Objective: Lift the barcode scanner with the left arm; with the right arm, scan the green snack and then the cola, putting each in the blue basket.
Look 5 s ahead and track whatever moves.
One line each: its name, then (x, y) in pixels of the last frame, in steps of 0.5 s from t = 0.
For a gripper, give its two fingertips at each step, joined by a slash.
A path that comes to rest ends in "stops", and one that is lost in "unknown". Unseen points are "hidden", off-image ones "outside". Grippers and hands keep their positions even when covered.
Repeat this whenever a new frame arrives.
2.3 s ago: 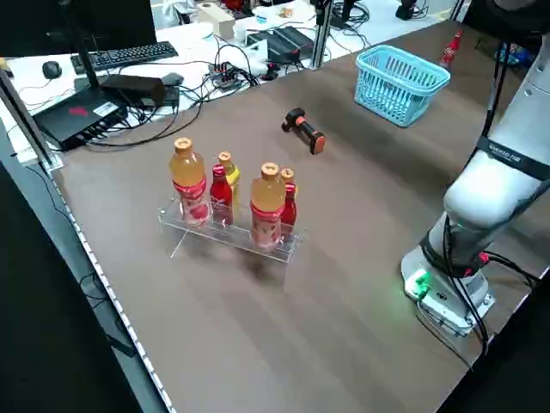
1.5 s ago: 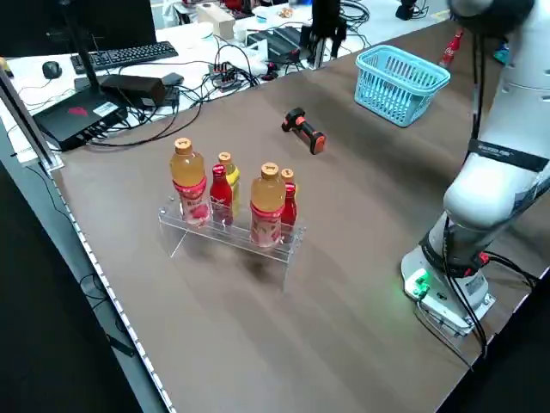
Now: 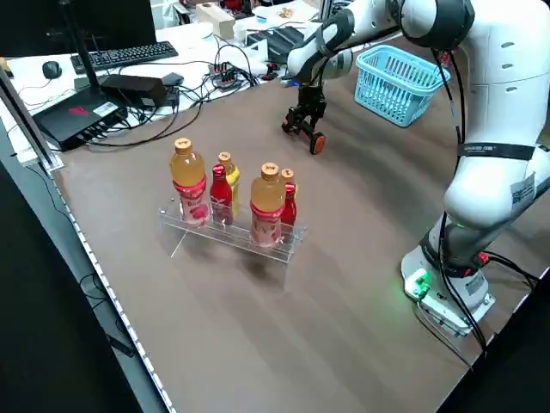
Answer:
black and orange barcode scanner: (304, 131) (306, 116) (308, 102) (312, 86) (348, 40) (386, 20) (398, 15) (409, 11) (419, 8) stops
left gripper: (297, 133)/(312, 128) (299, 119)/(313, 114) (302, 104)/(314, 99) (307, 87)/(317, 82) (344, 42)/(352, 38) (382, 22)/(389, 19) (394, 17)/(401, 14) (406, 14)/(412, 10) (416, 10)/(422, 7) stops
right gripper: outside outside outside (424, 67)/(433, 70) (425, 67)/(433, 70) (426, 68)/(432, 70) (425, 54)/(430, 56) (423, 39)/(428, 41) (420, 25)/(425, 27) (414, 22)/(419, 24) (414, 21)/(419, 22)

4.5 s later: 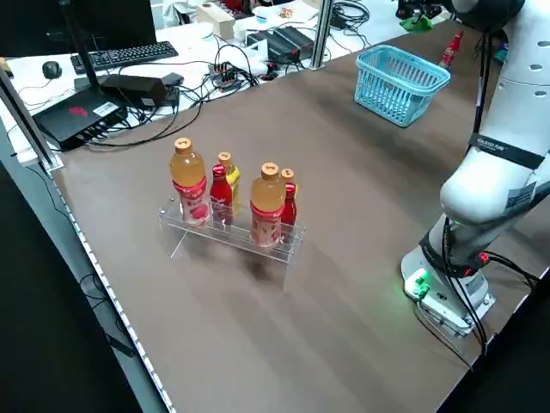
black and orange barcode scanner: (422, 7) (421, 7) (411, 13) (384, 25) (369, 35) (357, 45) stops
green snack packet: (417, 24) (416, 22) (416, 21) (417, 21) (411, 39) (403, 61) (391, 71) (382, 87) (380, 96) stops
left gripper: (418, 9)/(425, 6) (417, 10)/(424, 7) (406, 15)/(413, 12) (379, 28)/(387, 23) (364, 37)/(372, 33) (352, 47)/(361, 42) stops
right gripper: (414, 22)/(419, 24) (414, 21)/(419, 22) (413, 20)/(418, 21) (413, 19)/(418, 21) (407, 37)/(412, 39) (400, 60)/(405, 61) (388, 67)/(393, 68) (381, 68)/(390, 71) outside outside outside

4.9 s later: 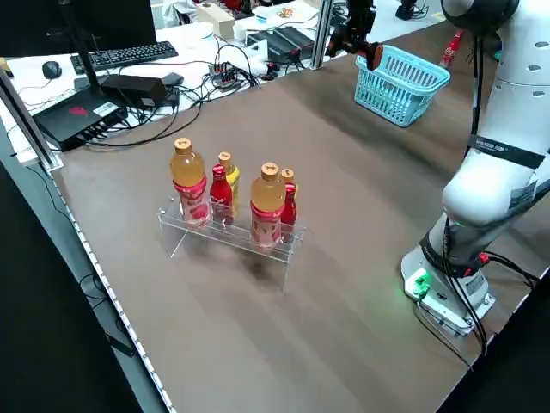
black and orange barcode scanner: (354, 47) (354, 48) (354, 48) (354, 49) (354, 49) (354, 50) (359, 46) (367, 39) (375, 32) (391, 23) (408, 15)
red cola bottle: (450, 51) (450, 51) (450, 51) (450, 51) (450, 51) (450, 51) (454, 47) (460, 42) (466, 36) (457, 31) (448, 26)
left gripper: (350, 49)/(358, 45) (350, 50)/(358, 45) (350, 50)/(358, 46) (350, 51)/(358, 46) (350, 51)/(358, 46) (349, 52)/(358, 48) (354, 48)/(362, 44) (361, 42)/(369, 37) (368, 35)/(376, 31) (385, 27)/(393, 22) (402, 18)/(410, 14)
right gripper: outside outside outside (452, 35)/(464, 37) (452, 37)/(462, 40) (453, 38)/(461, 40) (457, 34)/(464, 37) (463, 29)/(470, 31) (468, 23)/(476, 26) (460, 18)/(468, 21) (452, 13)/(460, 16)

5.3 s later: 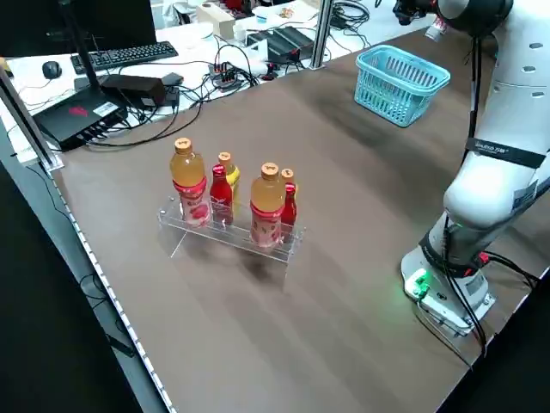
black and orange barcode scanner: (418, 9) (420, 13) (422, 17) (418, 22) (411, 29) (403, 36) (377, 58) (345, 84) (314, 110) (310, 121) (309, 127)
red cola bottle: (443, 22) (439, 26) (435, 30) (434, 31) (435, 29) (436, 27) (430, 43) (421, 64) (412, 84) stops
left gripper: (413, 12)/(421, 8) (415, 16)/(423, 11) (416, 19)/(424, 15) (412, 25)/(420, 20) (405, 31)/(413, 27) (397, 38)/(405, 34) (371, 60)/(380, 56) (341, 87)/(350, 82) (311, 113)/(320, 108) (306, 123)/(316, 117) (306, 117)/(319, 112)
right gripper: (447, 9)/(455, 13) (443, 13)/(451, 16) (439, 17)/(447, 20) (438, 17)/(446, 21) (438, 16)/(446, 19) (439, 14)/(447, 18) (432, 30)/(439, 33) (422, 50)/(430, 53) (413, 70)/(421, 72) stops

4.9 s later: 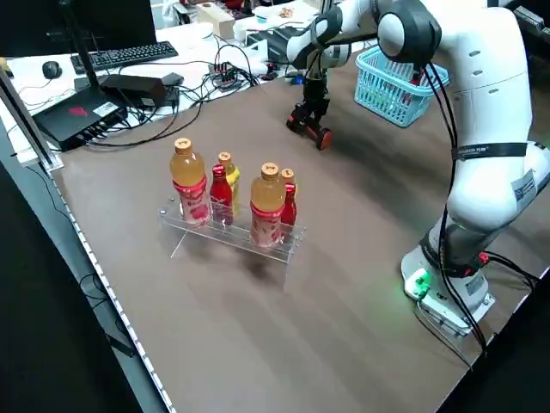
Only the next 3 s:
left gripper: (305, 129)/(316, 123) (308, 85)/(326, 81) (312, 42)/(335, 38) (318, 17)/(340, 14) stops

